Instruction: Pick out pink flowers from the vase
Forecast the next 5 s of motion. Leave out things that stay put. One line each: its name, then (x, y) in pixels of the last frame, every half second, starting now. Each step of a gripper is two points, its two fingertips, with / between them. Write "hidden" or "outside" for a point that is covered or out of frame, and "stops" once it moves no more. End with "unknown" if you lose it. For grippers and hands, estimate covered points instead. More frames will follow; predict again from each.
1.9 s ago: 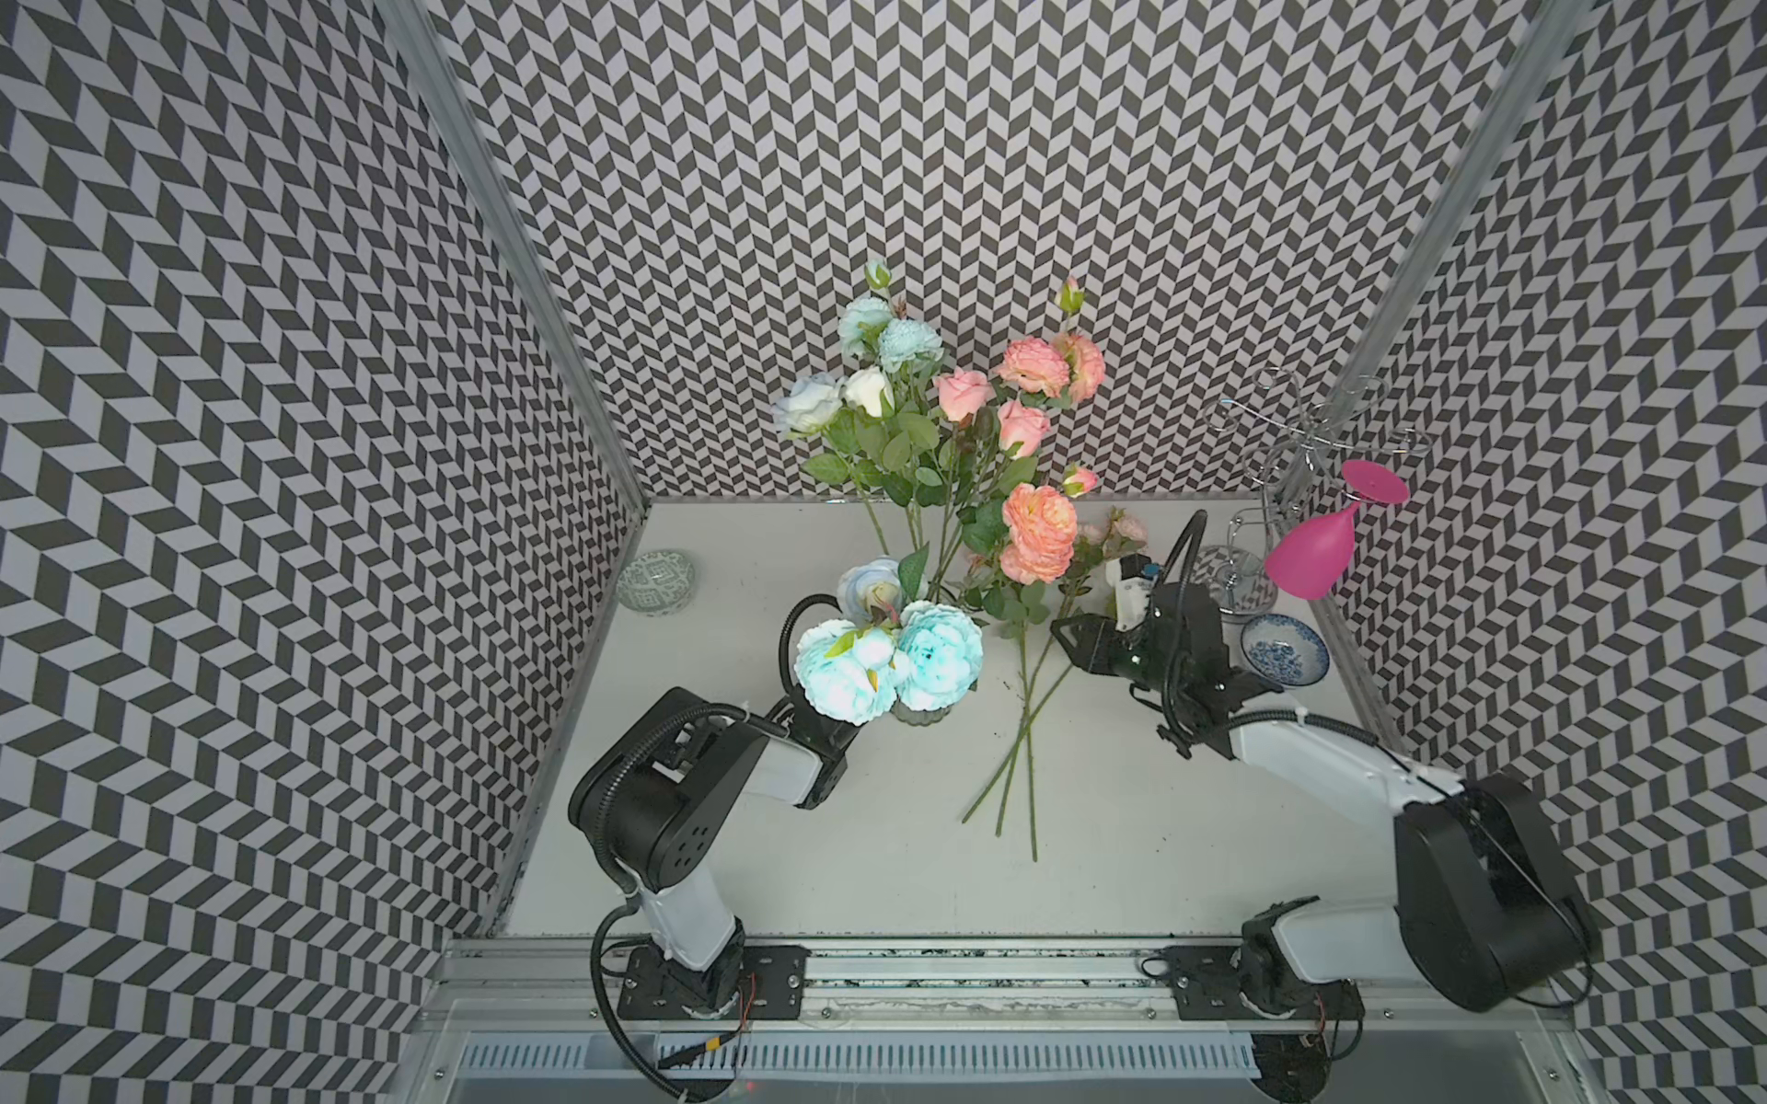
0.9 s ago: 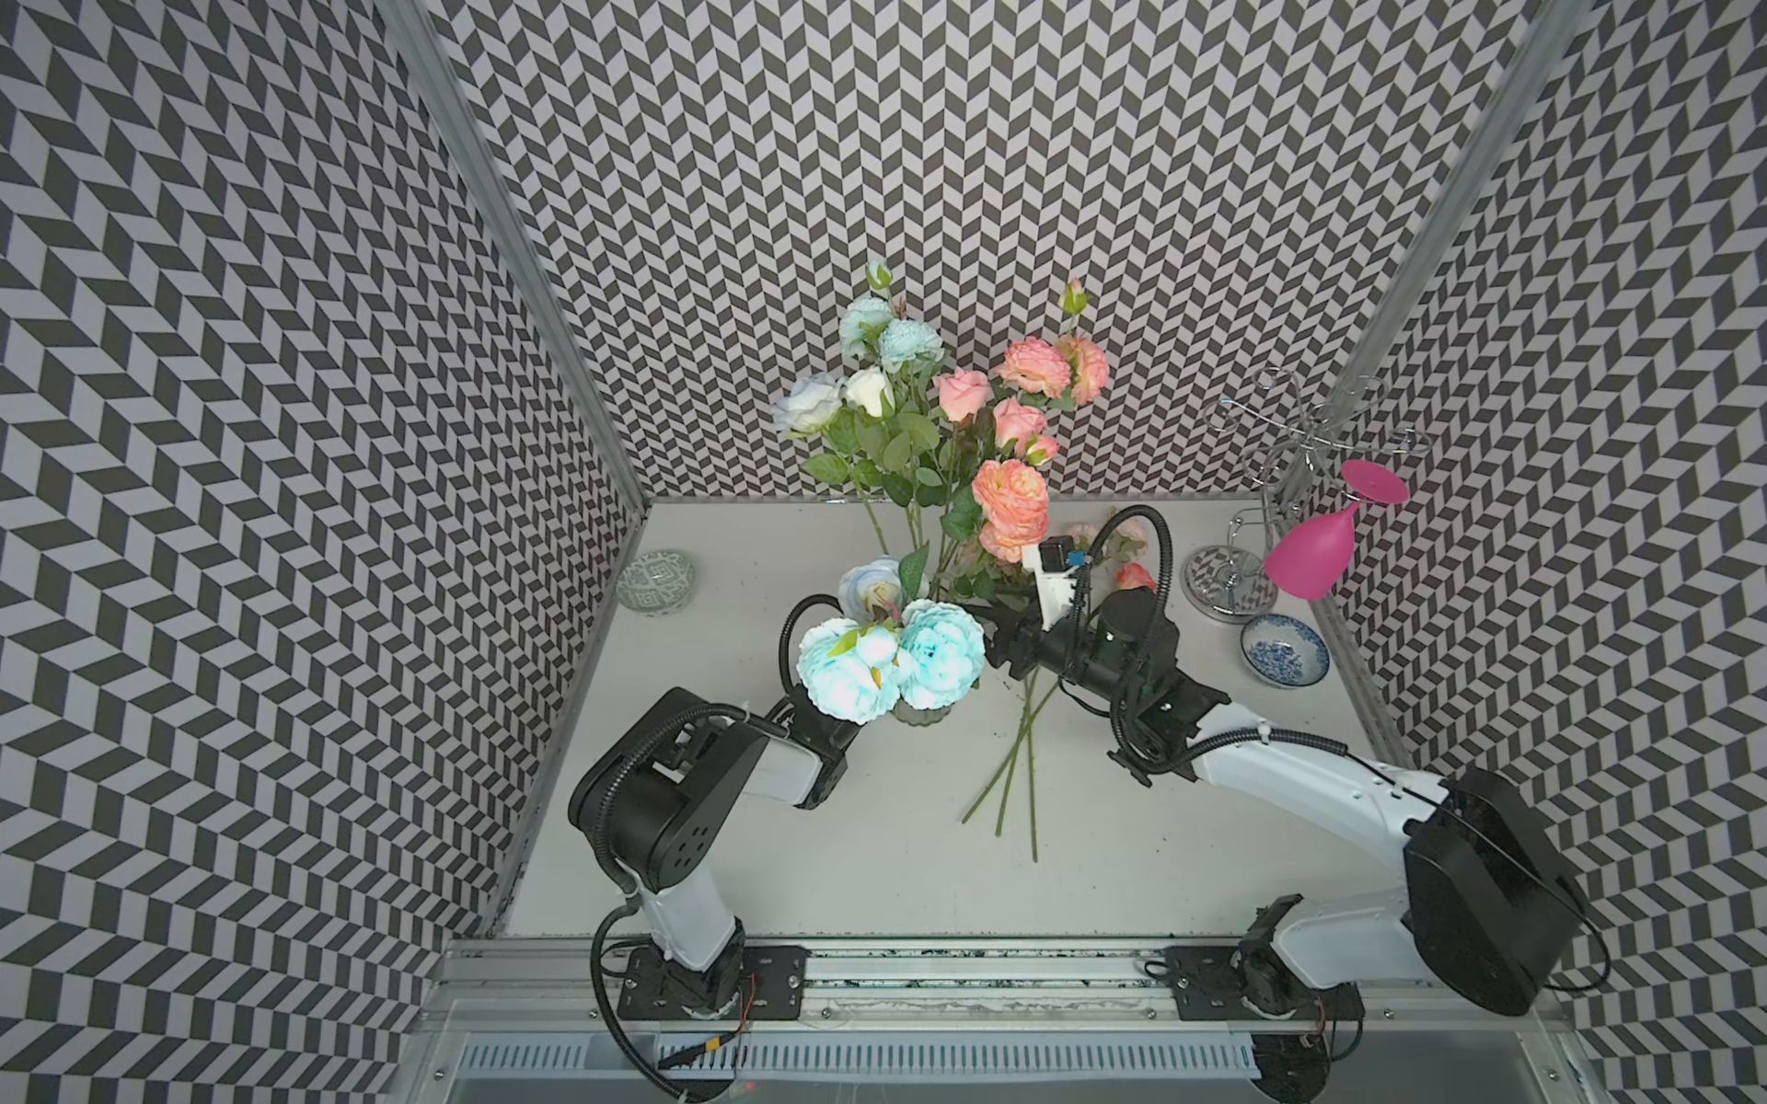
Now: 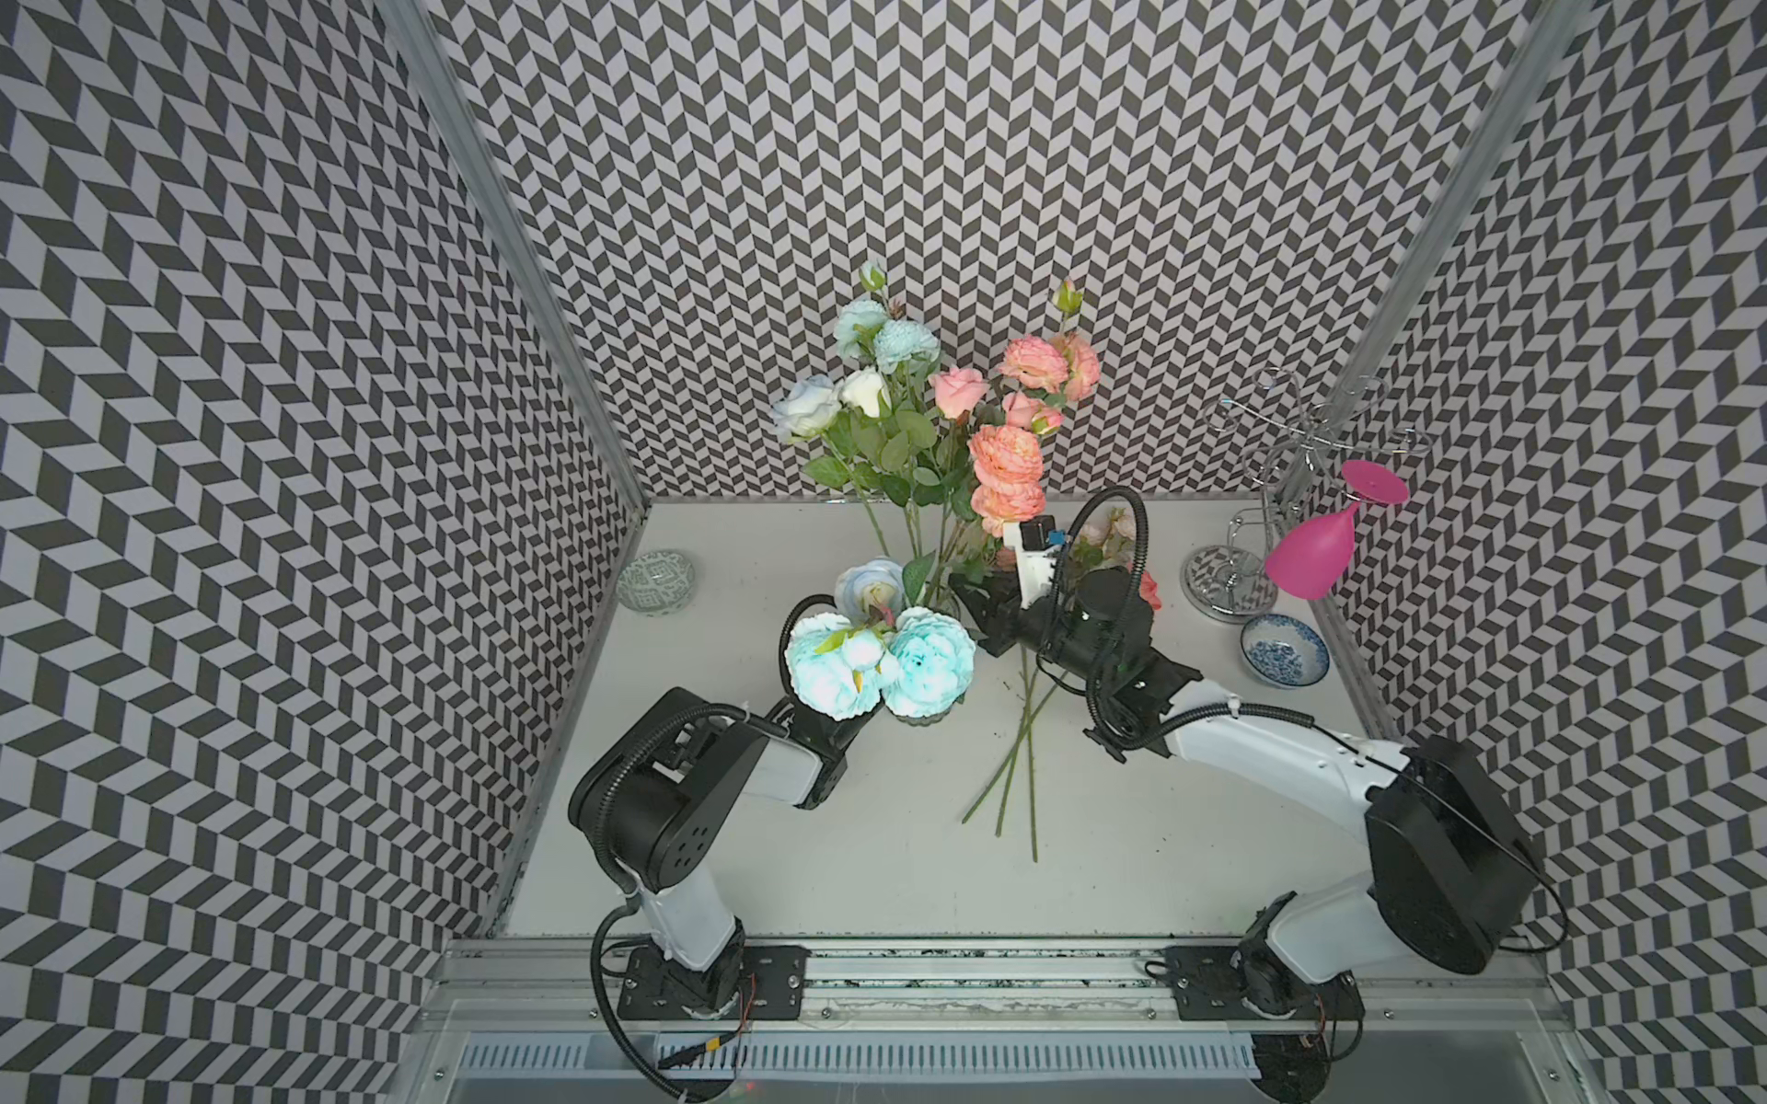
peach peony stem: (994, 522) (1063, 522) (1104, 522) (1203, 482) (1171, 513) (1081, 593) (1053, 627) (1046, 640) stops
robot's right gripper: (949, 579)/(952, 577) (1001, 557)/(1004, 556) (1039, 555)/(1042, 554) (1115, 526)/(1118, 525) (1144, 540)/(1146, 540) (1077, 623)/(1079, 624) (1046, 653)/(1048, 654) (1045, 628)/(1068, 634) (1003, 572)/(1019, 566) (969, 554)/(984, 547) (948, 544)/(955, 540)

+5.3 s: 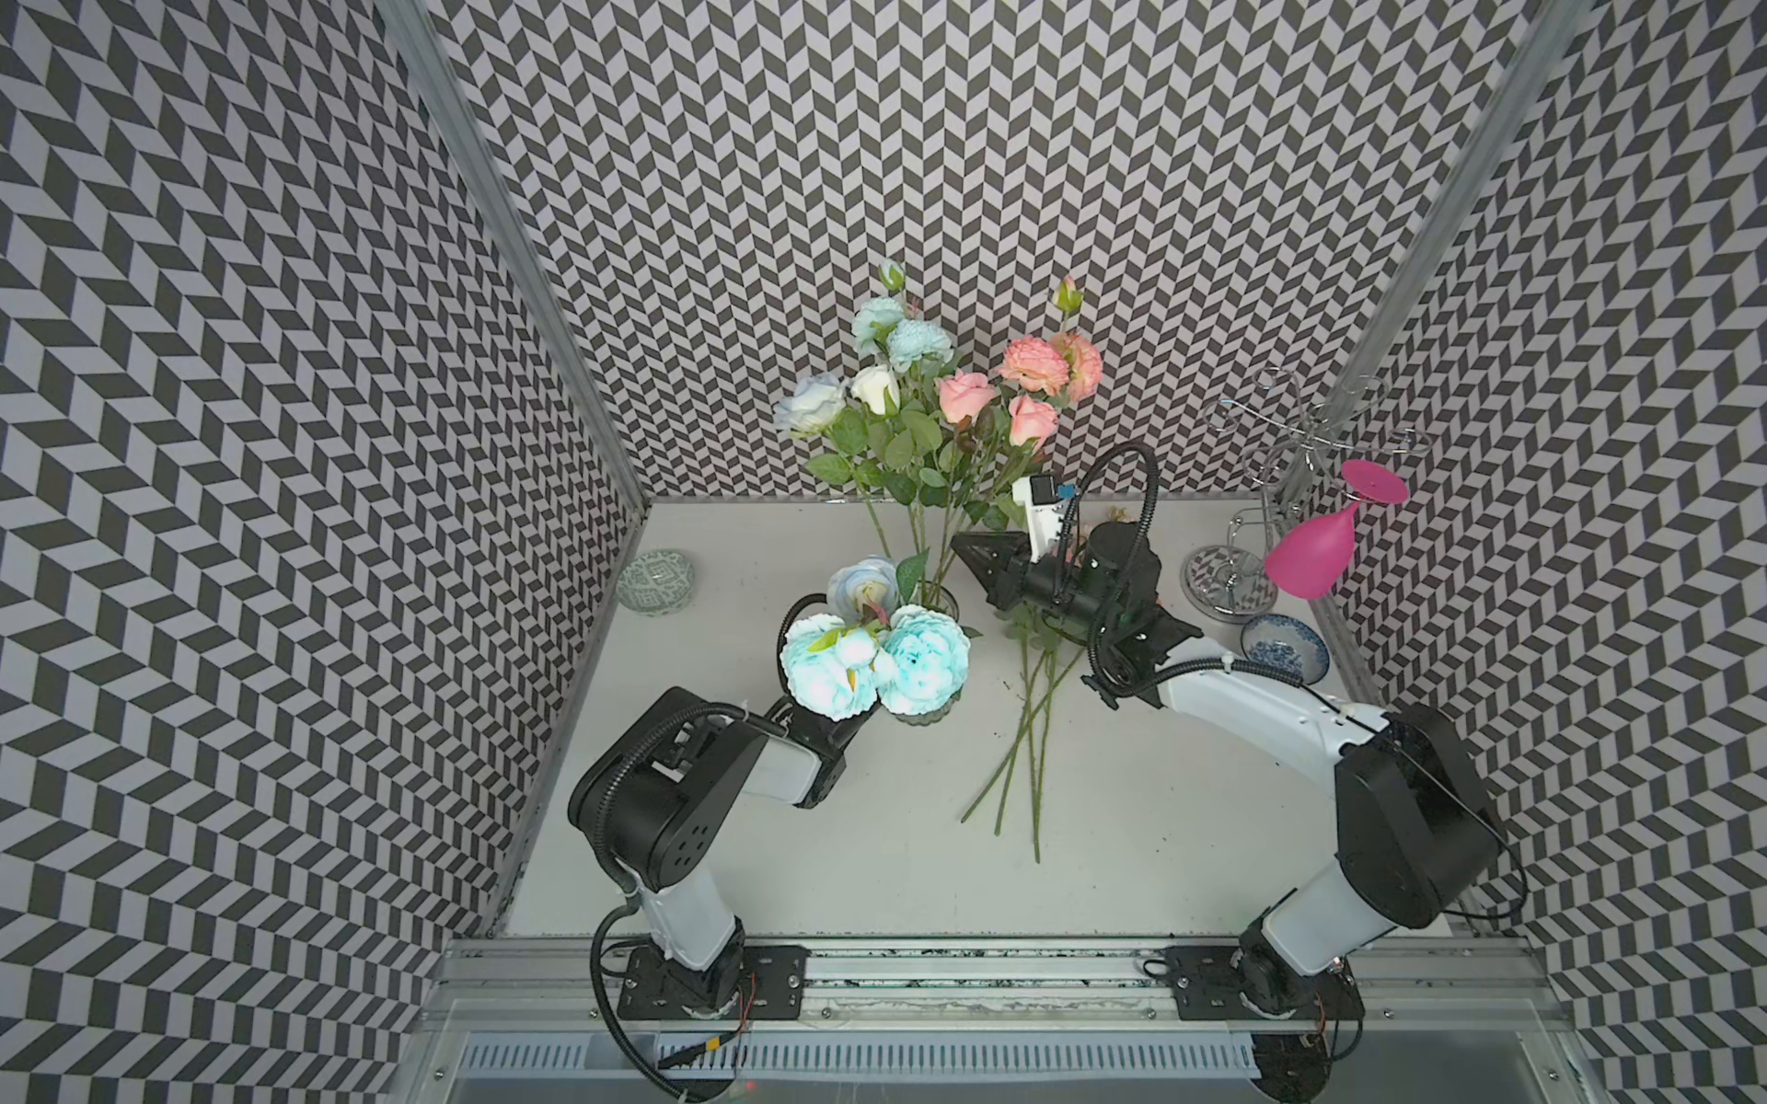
pink rose stem: (994, 505) (994, 505) (994, 505) (995, 505) (996, 502) (1004, 500) (1048, 508) (1201, 470) (1289, 410) (1198, 482) (1098, 606)
robot's right gripper: (952, 541)/(955, 539) (963, 550)/(975, 544) (954, 540)/(963, 536) (959, 534)/(964, 532) (954, 533)/(964, 530) (954, 531)/(959, 529) (989, 545)/(993, 543) (1065, 508)/(1068, 506) (1267, 403)/(1271, 403) (1125, 526)/(1128, 526) (1064, 631)/(1066, 632)

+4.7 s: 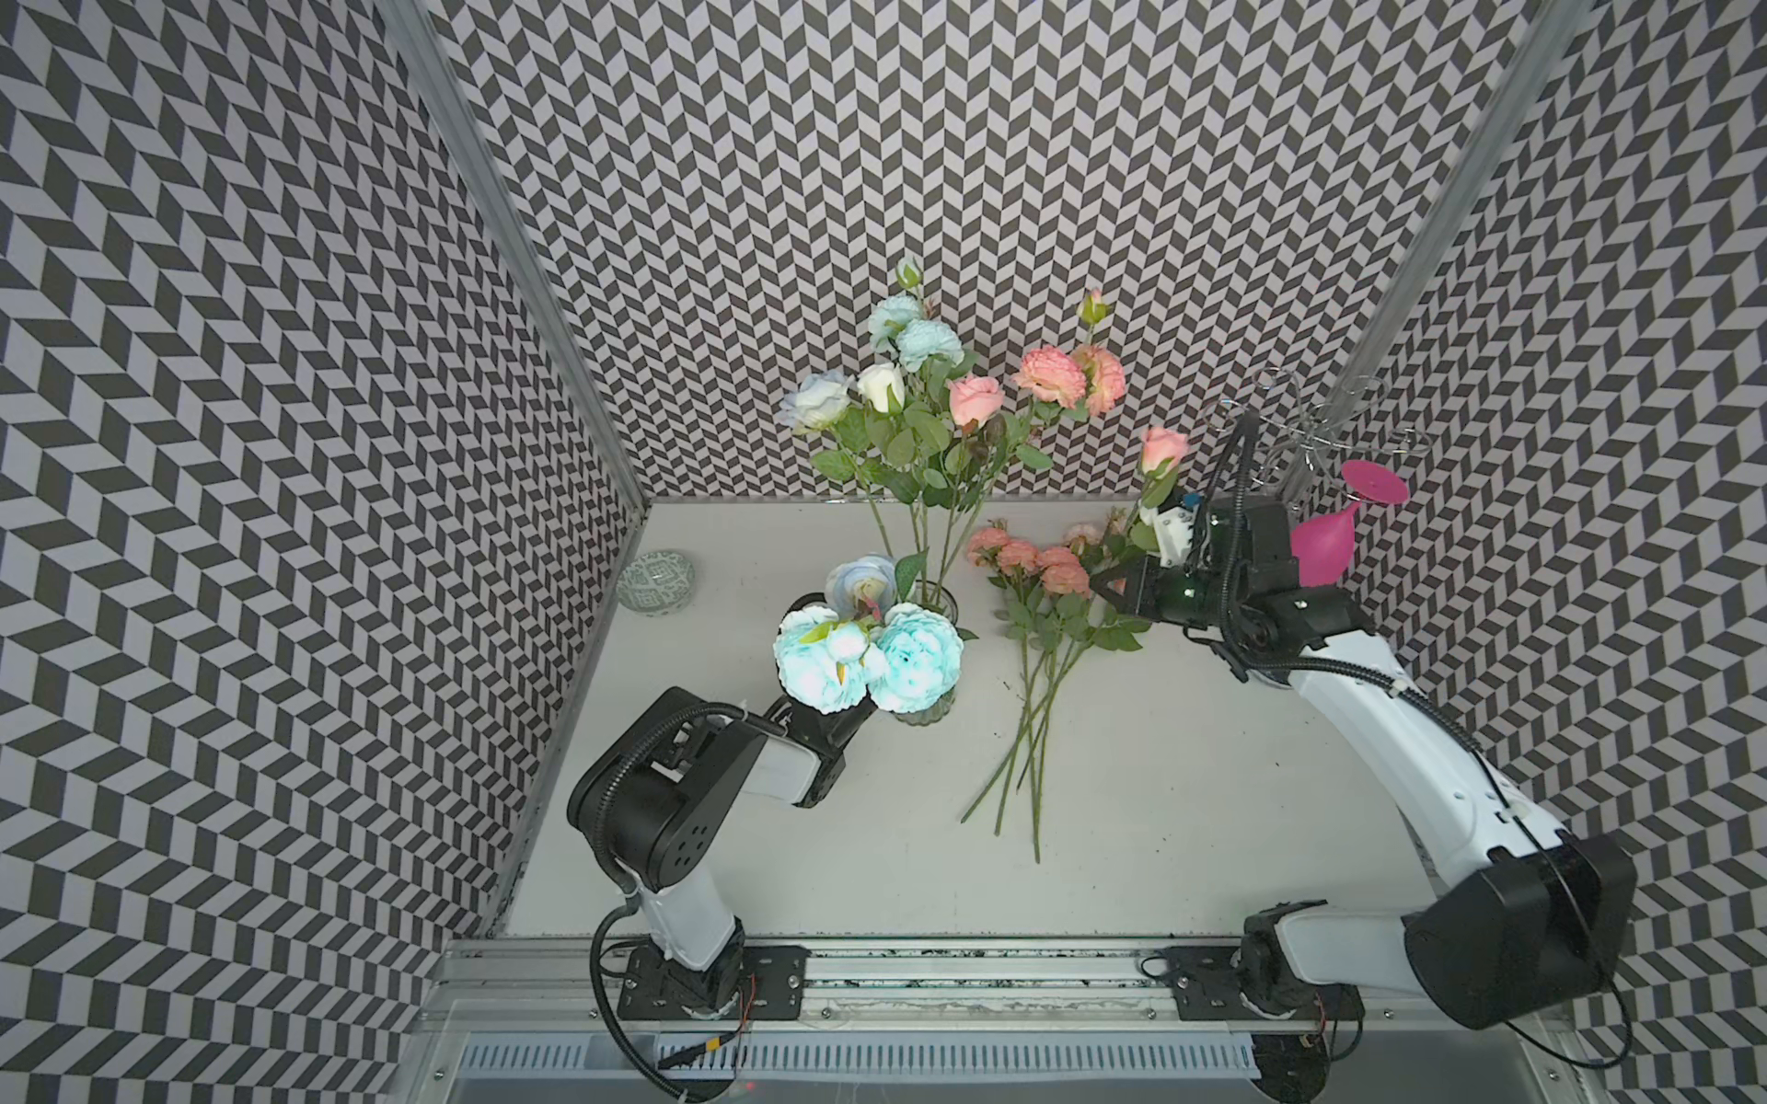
pink rose stem: (1135, 546) (1074, 646) stops
pink peony stem with bud: (1033, 450) (1033, 450) (1033, 450) (1033, 450) (1028, 449) (1011, 442) (1034, 443) (1169, 420) (1344, 317) (1264, 360) (1396, 263)
pink rose stem: (955, 497) (955, 497) (955, 497) (955, 497) (955, 497) (952, 495) (955, 495) (966, 498) (1003, 507) (985, 513) (980, 511)
robot's right gripper: (1092, 581)/(1094, 582) (1056, 637)/(1066, 641) (1039, 587)/(1055, 589) (984, 545)/(998, 541) (966, 519)/(975, 516) (955, 519)/(961, 518) (970, 519)/(972, 519) (1046, 517)/(1048, 516) (1178, 421)/(1181, 421) (1144, 481)/(1146, 481) (1253, 373)/(1257, 373)

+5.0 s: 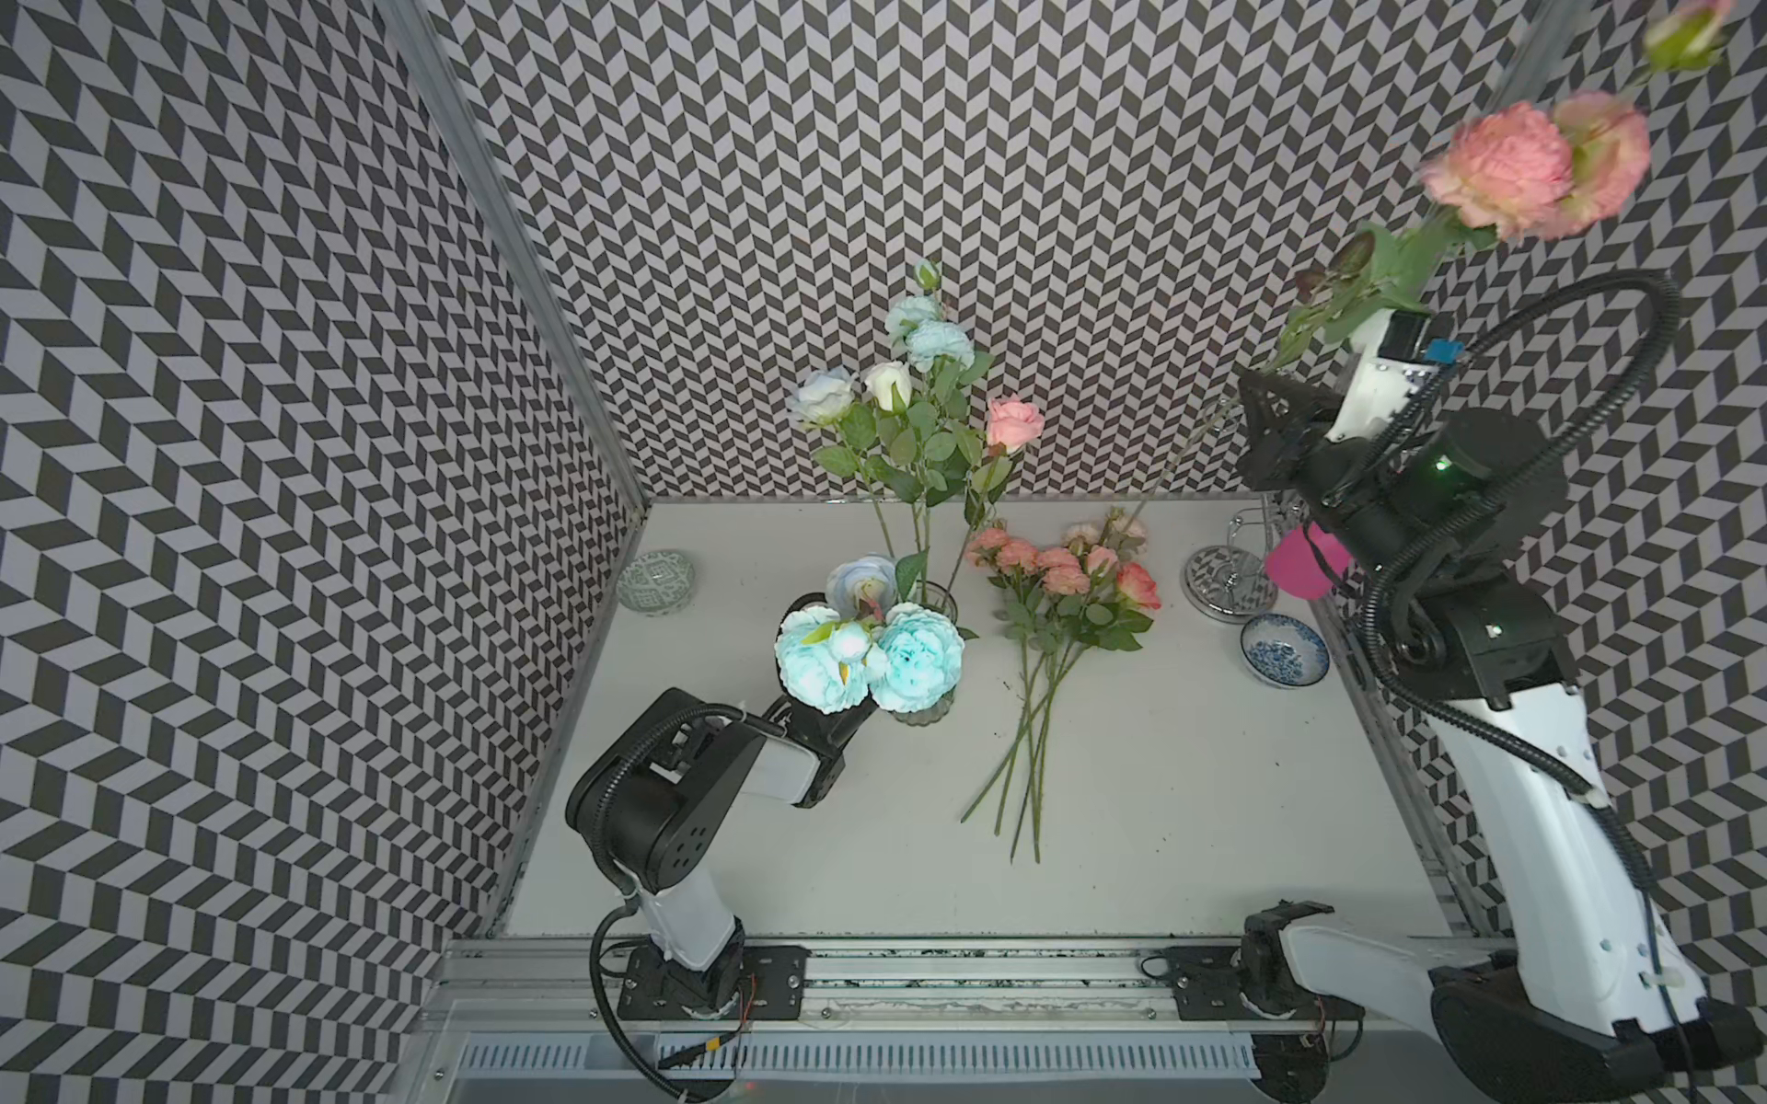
pink peony stem with bud: (1414, 248) (1149, 466) (1063, 607) (1052, 620) stops
pink rose stem: (980, 511) (980, 511) (980, 511) (980, 511) (980, 511) (980, 511) (996, 505) (1150, 425) (1314, 340) (1130, 463) (1071, 568)
robot's right gripper: (1245, 377)/(1249, 378) (1098, 533)/(1100, 534) (1045, 636)/(1046, 637) (1038, 611)/(1056, 619) (1004, 582)/(1022, 576) (954, 574)/(970, 564) (952, 553)/(954, 552) (1064, 469)/(1067, 468) (1274, 364)/(1278, 364) (1076, 528)/(1078, 528) (1048, 592)/(1050, 592)

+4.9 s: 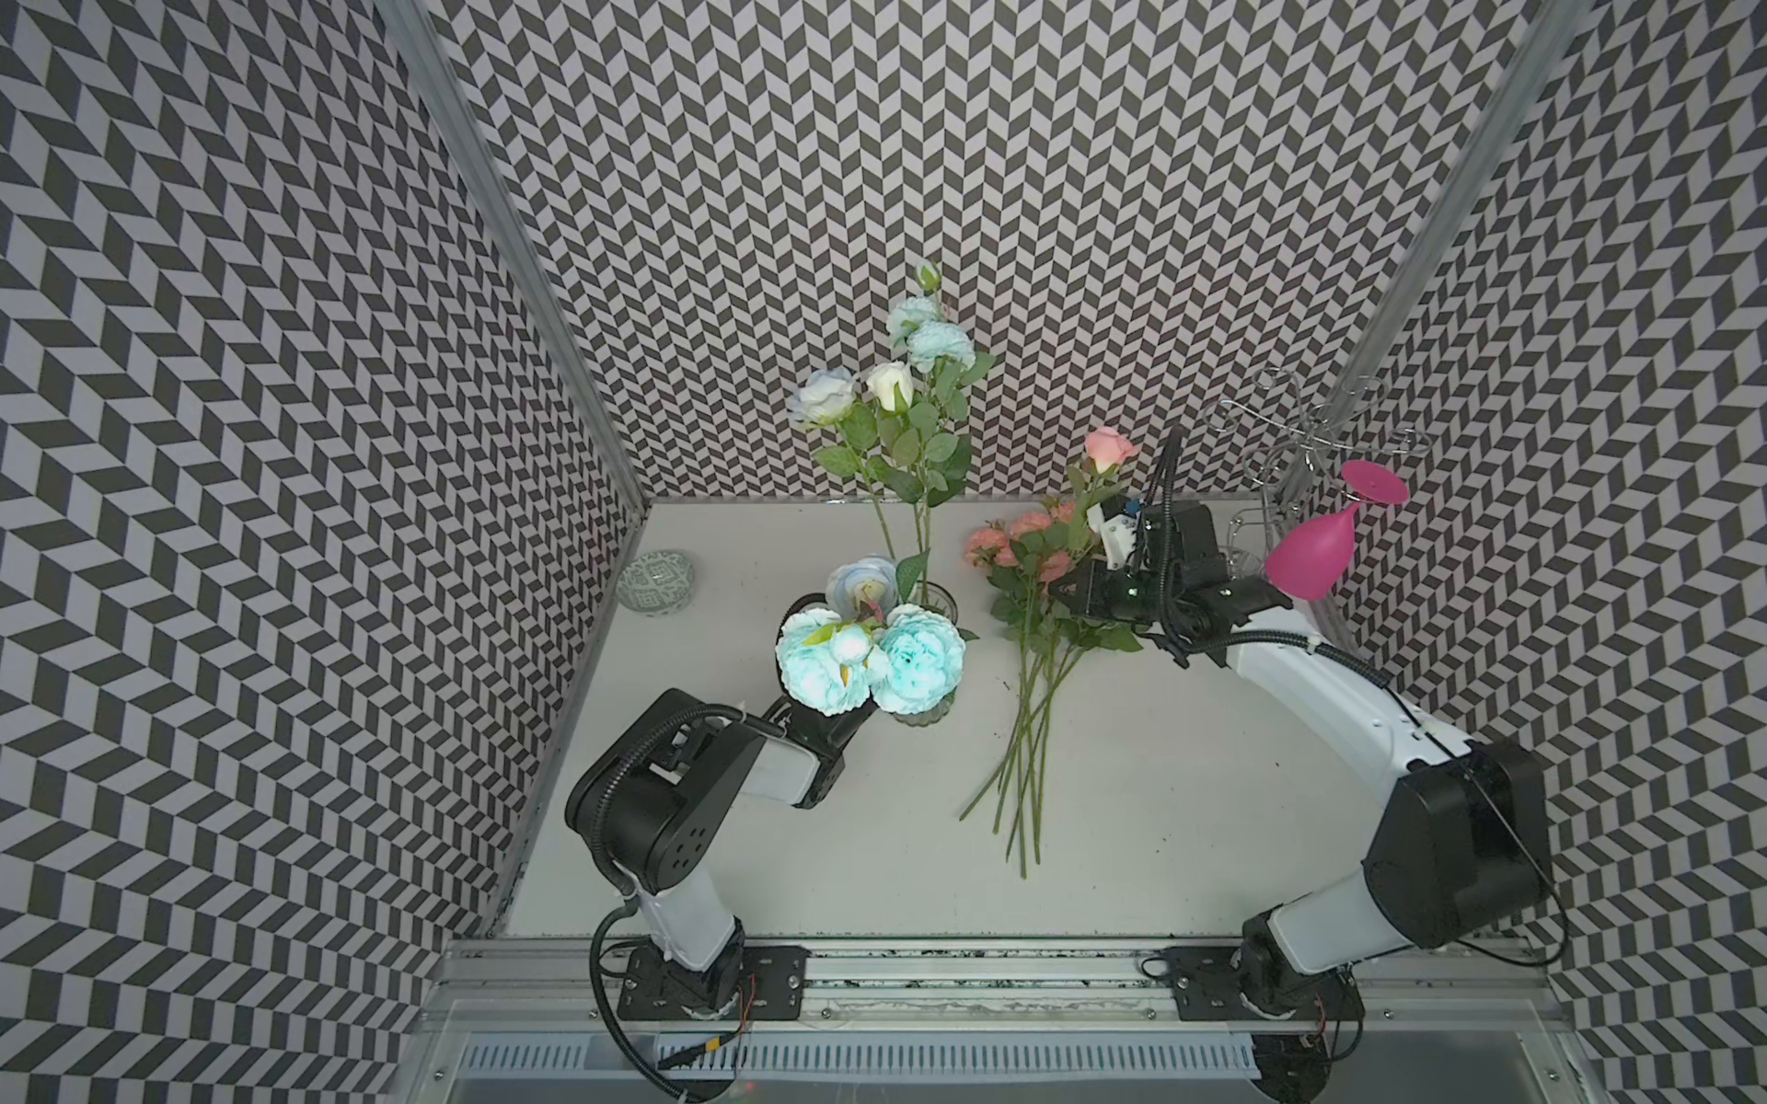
pink rose stem: (1077, 558) (1048, 608) (1035, 634) stops
robot's left gripper: (915, 610)/(953, 636) (915, 610)/(953, 636) (912, 612)/(951, 637) (894, 622)/(951, 657) (887, 626)/(945, 659) (869, 615)/(932, 640) (865, 620)/(927, 644) (844, 633)/(909, 655) (776, 650)/(846, 653) (668, 646)/(735, 618) (666, 644)/(735, 624)
robot's right gripper: (1050, 587)/(1052, 588) (1046, 626)/(1048, 627) (1043, 621)/(1066, 629) (1047, 604)/(1072, 612) (1059, 584)/(1086, 593) (1057, 585)/(1091, 597) (1063, 585)/(1101, 599) (1078, 572)/(1116, 587) (1159, 549)/(1199, 573) (1183, 600)/(1232, 617) (1180, 639)/(1251, 654)

